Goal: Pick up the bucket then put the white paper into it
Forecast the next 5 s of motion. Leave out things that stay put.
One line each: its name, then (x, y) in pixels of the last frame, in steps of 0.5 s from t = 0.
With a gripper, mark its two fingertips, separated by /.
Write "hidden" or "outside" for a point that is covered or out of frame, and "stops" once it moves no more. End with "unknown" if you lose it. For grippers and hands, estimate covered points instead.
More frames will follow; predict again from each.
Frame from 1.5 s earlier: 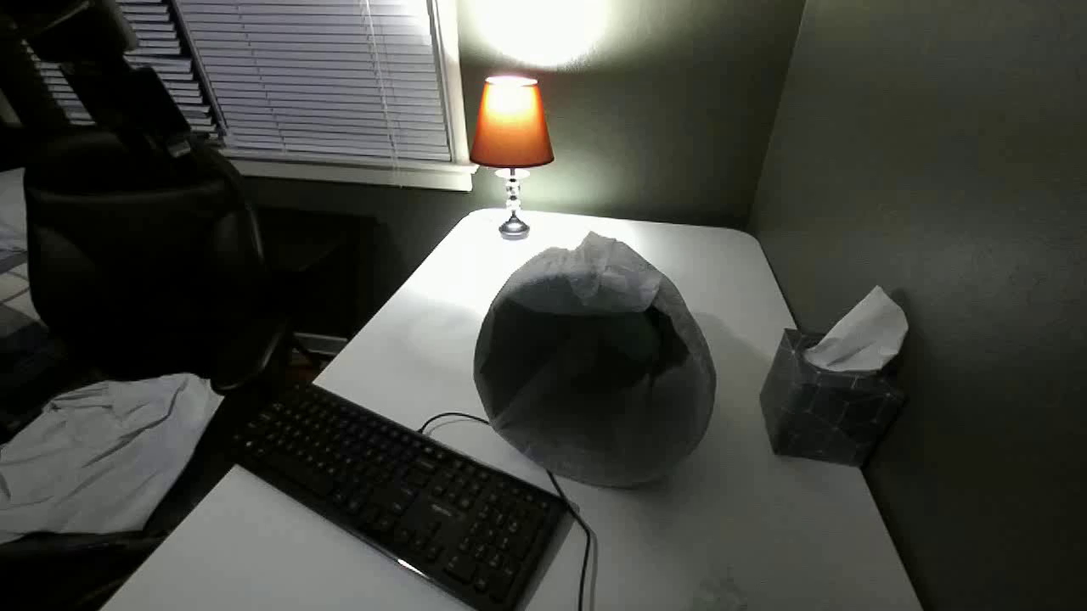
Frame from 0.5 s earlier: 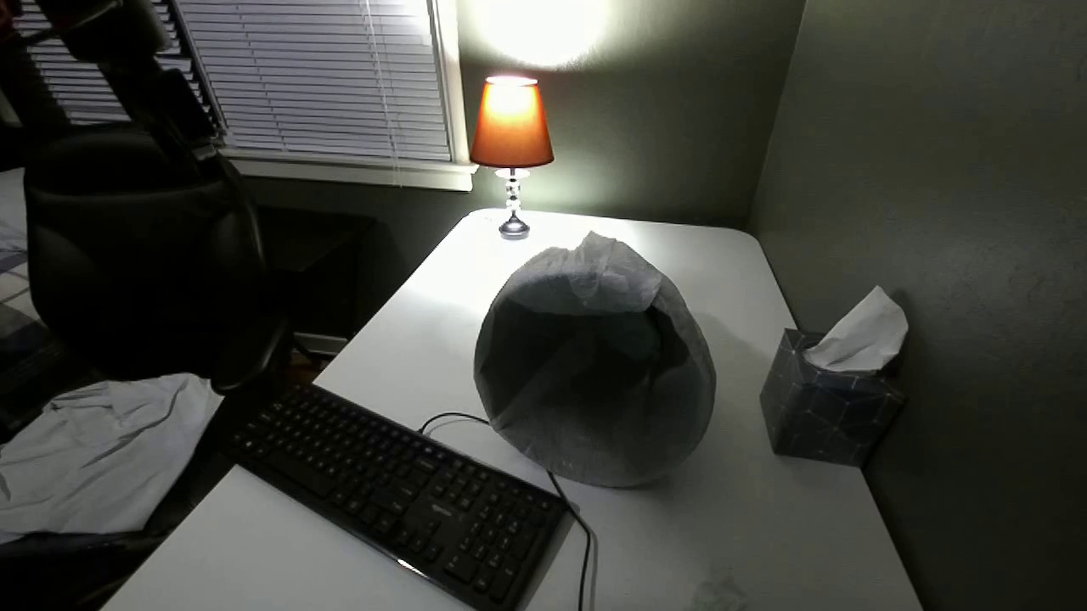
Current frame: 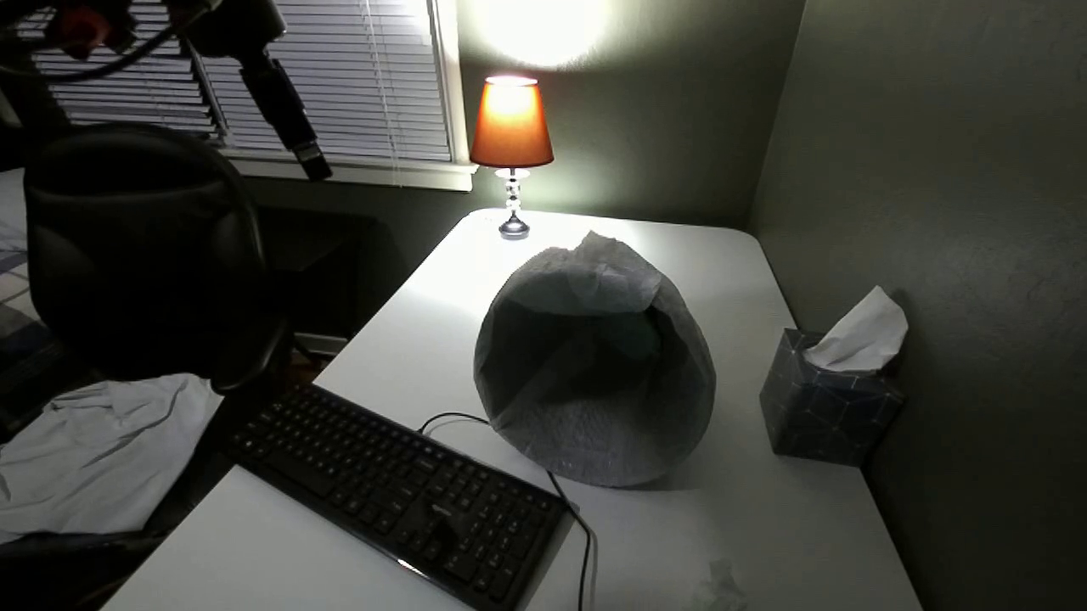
gripper: (325, 178)/(307, 148) (390, 211)/(389, 164) (396, 221)/(401, 169) (446, 230)/(458, 169) (515, 261)/(530, 188) (519, 280)/(532, 207) (546, 289)/(557, 217) (564, 304)/(576, 234) (580, 304)/(589, 241) (599, 300)/(603, 274) (613, 280)/(615, 271)

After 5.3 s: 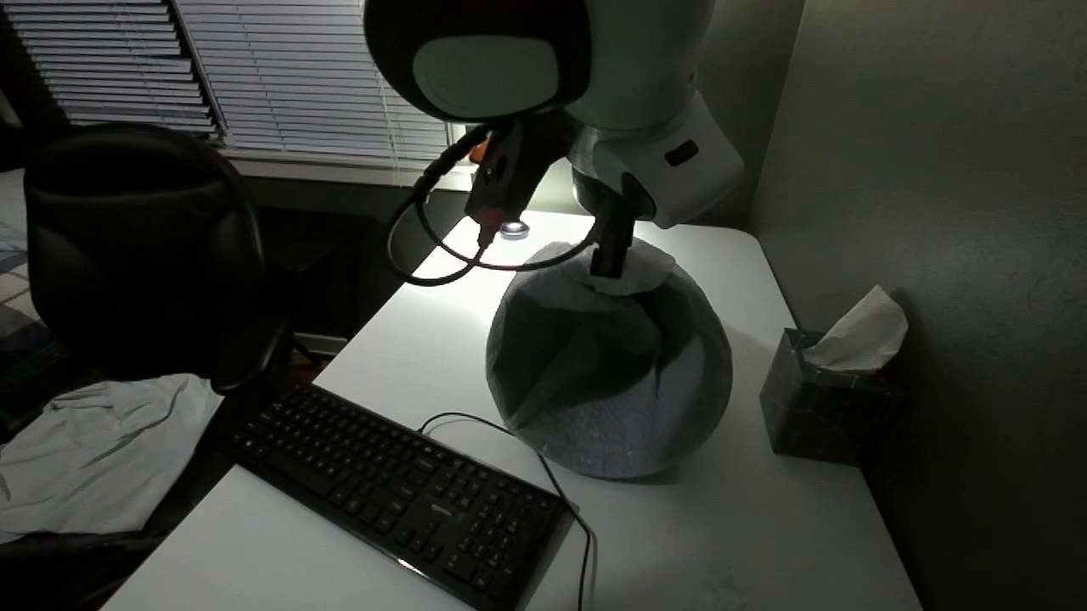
gripper: (613, 272)/(614, 264) (608, 263)/(608, 257) (606, 256)/(604, 252) (604, 238)/(597, 220) (619, 251)/(605, 201) (619, 252)/(605, 202) (642, 288)/(627, 226) (656, 300)/(645, 230) (651, 305)/(652, 235) (646, 312)/(658, 244) (646, 305)/(656, 268)

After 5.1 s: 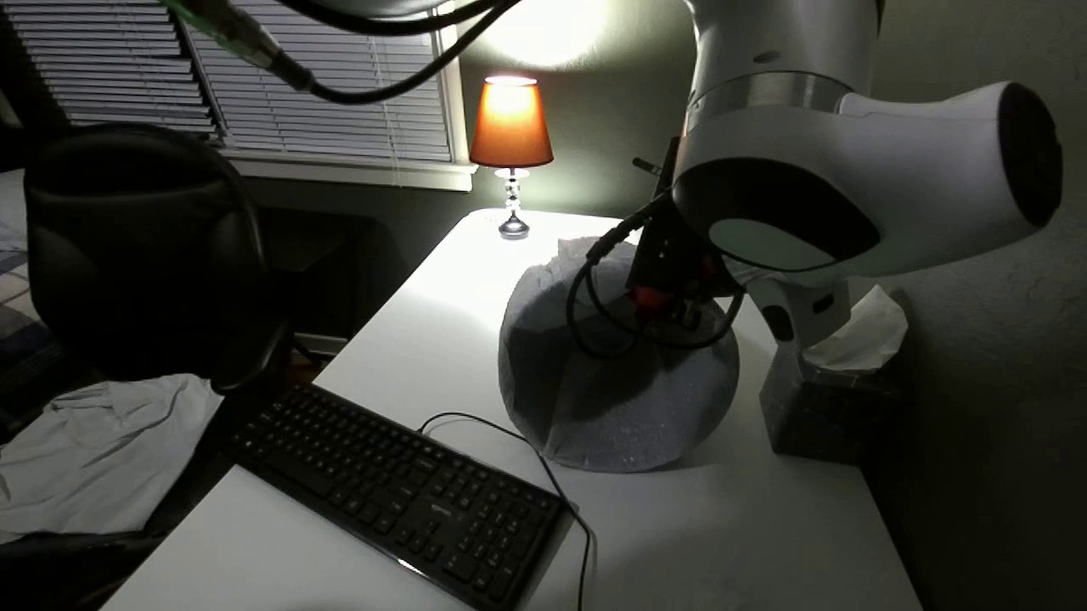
bucket with white plastic liner: (618, 355) (623, 353) (625, 346) (627, 327) (625, 300) (643, 299) (661, 297) (700, 353) stops
gripper: (648, 302)/(656, 271) (656, 276)/(658, 269) (647, 266)/(648, 259) (632, 238)/(631, 232) (613, 218)/(610, 213) (598, 205)/(595, 202) (607, 225)/(603, 224) (629, 278)/(624, 278) (649, 257)/(617, 260) (672, 193)/(621, 198) (664, 186)/(625, 173)

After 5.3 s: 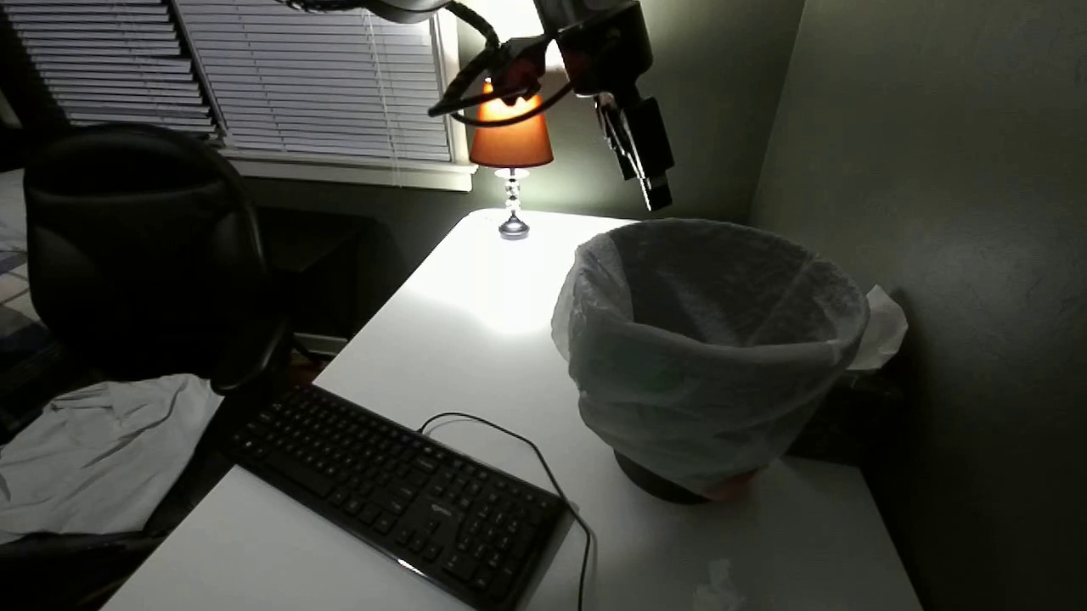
gripper: (665, 205)/(636, 179) (677, 250)/(676, 195) (697, 313)/(736, 237) (661, 383)/(734, 308) (652, 443)/(737, 368) (662, 517)/(754, 439) (674, 541)/(771, 468) (664, 569)/(757, 510) (653, 592)/(743, 542) outside/(751, 588) outside/(758, 601)

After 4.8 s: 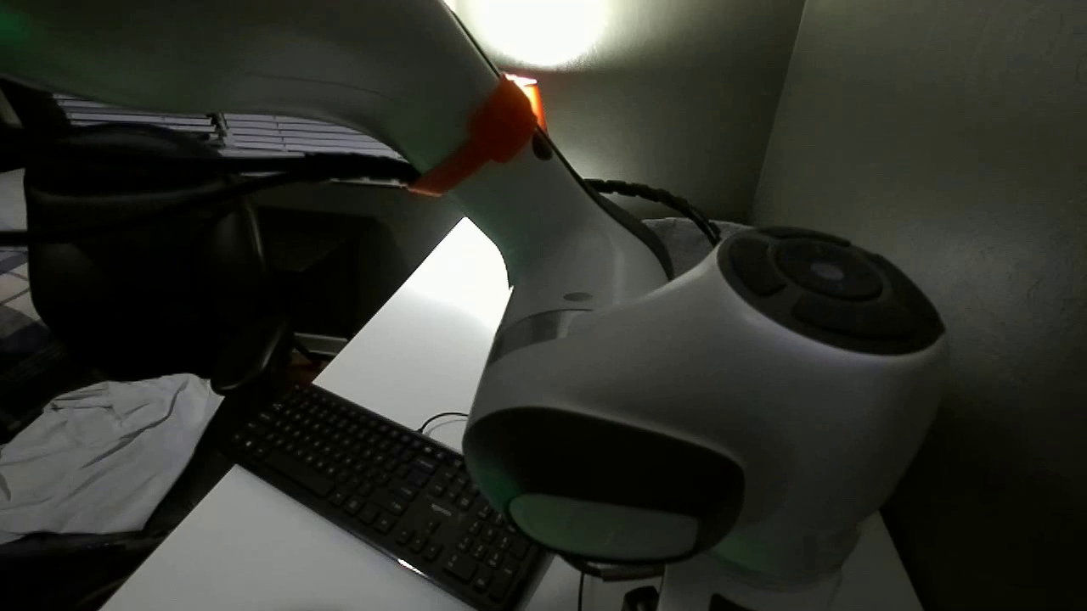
gripper: outside/(758, 607) outside/(753, 597) outside outside/(744, 606) outside/(758, 579) outside/(753, 563) (706, 596)/(729, 578) (722, 600)/(722, 599) (758, 608)/(758, 607) (810, 560)/(811, 559) (858, 475)/(859, 474)

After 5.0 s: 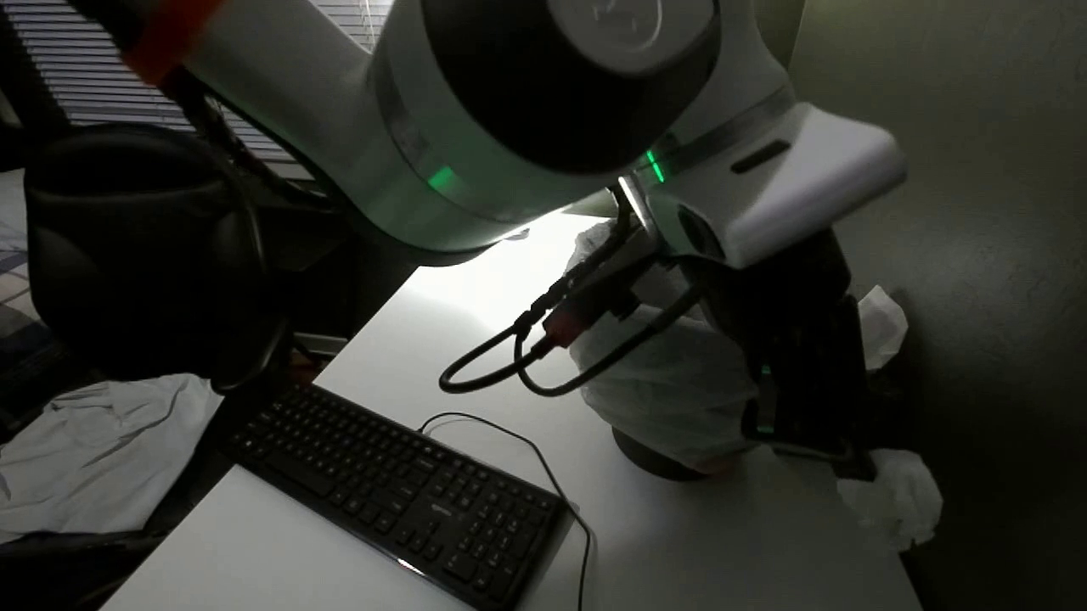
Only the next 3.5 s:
crumpled white paper: (890, 499) (840, 378) (791, 257) (733, 201) (700, 204) (677, 197) hidden hidden
gripper: (858, 475)/(859, 474) (877, 334)/(876, 333) (793, 220)/(792, 219) (730, 192)/(717, 188) (734, 186)/(692, 179) (726, 183)/(670, 175) (733, 168)/(671, 151) (756, 154)/(688, 137)

